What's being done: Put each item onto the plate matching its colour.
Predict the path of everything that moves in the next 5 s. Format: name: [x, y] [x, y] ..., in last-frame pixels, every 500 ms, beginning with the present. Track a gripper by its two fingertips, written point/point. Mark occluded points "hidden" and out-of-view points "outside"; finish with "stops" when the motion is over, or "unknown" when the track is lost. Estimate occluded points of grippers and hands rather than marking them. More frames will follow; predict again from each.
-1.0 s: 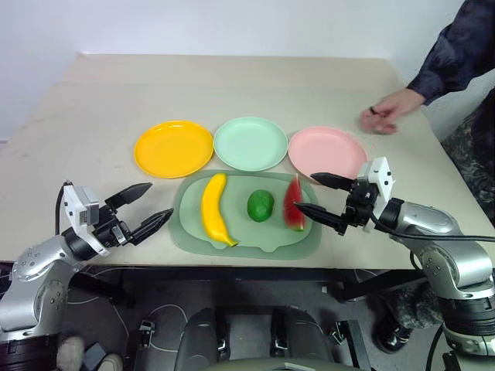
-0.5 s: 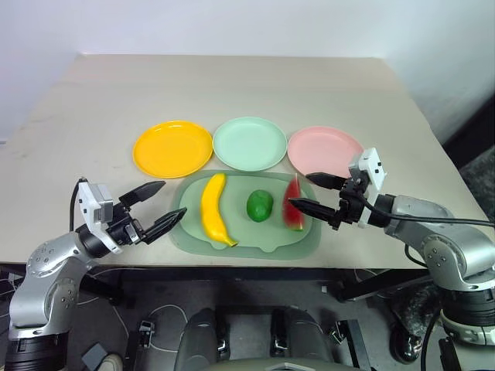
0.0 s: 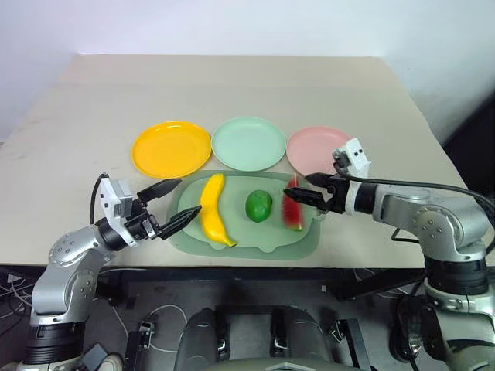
red watermelon slice: [293, 205] [290, 207] [294, 207] [307, 188] [321, 150] [318, 145] [323, 145] stops
green lime: [260, 206] [260, 206] [260, 206] [260, 206] [259, 206] [255, 206] [255, 206] [255, 206] [249, 206] [252, 146] [247, 145]
left gripper: [183, 179]/[202, 206] [184, 179]/[203, 205] [183, 178]/[203, 204] [181, 180]/[202, 206] [177, 183]/[199, 208] [172, 184]/[196, 209] [168, 180]/[192, 206] [166, 179]/[190, 203] [165, 179]/[189, 203] [164, 179]/[190, 204] [165, 183]/[190, 208]
right gripper: [304, 178]/[283, 191] [303, 199]/[281, 212] [299, 201]/[280, 218] [310, 181]/[293, 194] [325, 142]/[306, 153] [322, 128]/[299, 140] [278, 151]/[261, 170] [266, 188]/[246, 199] [258, 199]/[236, 214] [261, 141]/[239, 155] [254, 137]/[234, 149]

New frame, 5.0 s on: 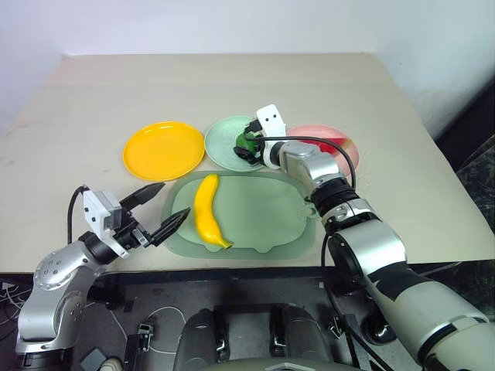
green lime: [247, 145] [248, 155] [233, 153] [229, 149] stops
yellow banana: [209, 211] [209, 211] [209, 211] [213, 210] [215, 209] [216, 212] [216, 211] [216, 212] [213, 193] [207, 163] [186, 143]
left gripper: [165, 183]/[190, 208] [158, 181]/[186, 202] [166, 179]/[200, 194] [180, 182]/[214, 190] [201, 189]/[230, 196] [196, 182]/[206, 179] [198, 181]/[215, 184] [204, 189]/[232, 197] [204, 173]/[231, 180] [196, 146]/[218, 149] [171, 128]/[194, 127]
right gripper: [254, 137]/[234, 149] [261, 136]/[239, 151] [278, 165]/[261, 193] [284, 162]/[265, 187] [298, 159]/[277, 184] [299, 158]/[278, 182] [294, 158]/[273, 182] stops

